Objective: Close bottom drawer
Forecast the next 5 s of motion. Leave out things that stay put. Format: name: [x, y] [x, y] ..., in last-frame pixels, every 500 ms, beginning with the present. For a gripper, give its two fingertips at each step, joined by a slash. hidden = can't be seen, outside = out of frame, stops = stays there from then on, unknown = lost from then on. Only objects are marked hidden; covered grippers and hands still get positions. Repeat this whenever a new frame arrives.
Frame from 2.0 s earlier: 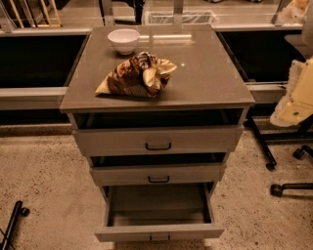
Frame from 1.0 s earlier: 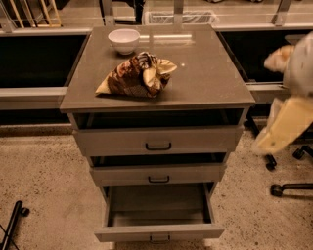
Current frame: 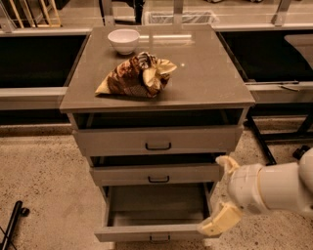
robot gripper with yellow fingers: [217, 159]/[200, 229] [212, 165]/[194, 233] [196, 174]/[180, 238] [186, 189]/[173, 248] [183, 197]/[174, 248] [184, 198]/[175, 248] [187, 202]/[180, 248] [186, 213]/[182, 248] [185, 225]/[183, 248] [182, 239]/[182, 246] [181, 243]/[182, 246]

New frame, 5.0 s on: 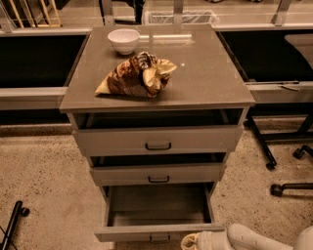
grey drawer with black handle: [159, 213] [159, 208] [158, 204] [158, 198] [158, 197] [158, 196] [158, 193] [157, 189] stops
robot gripper with yellow fingers: [181, 243]/[182, 246] [185, 231]/[184, 248] [188, 220]/[187, 248] [184, 216]/[182, 248] [176, 216]/[175, 236] [170, 215]/[169, 223] [170, 208]/[168, 227] [175, 200]/[170, 235] [178, 202]/[173, 244] [174, 215]/[171, 241] [173, 224]/[172, 229]

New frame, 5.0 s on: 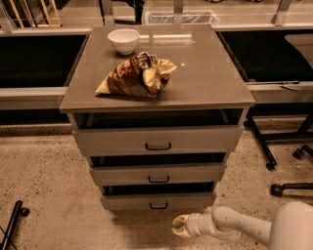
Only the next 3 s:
robot gripper with yellow fingers: [173, 224]/[172, 229] [173, 219]/[173, 224] [171, 216]/[171, 219] [170, 208]/[169, 221] [170, 204]/[168, 227] [172, 203]/[169, 234] [174, 201]/[169, 241]

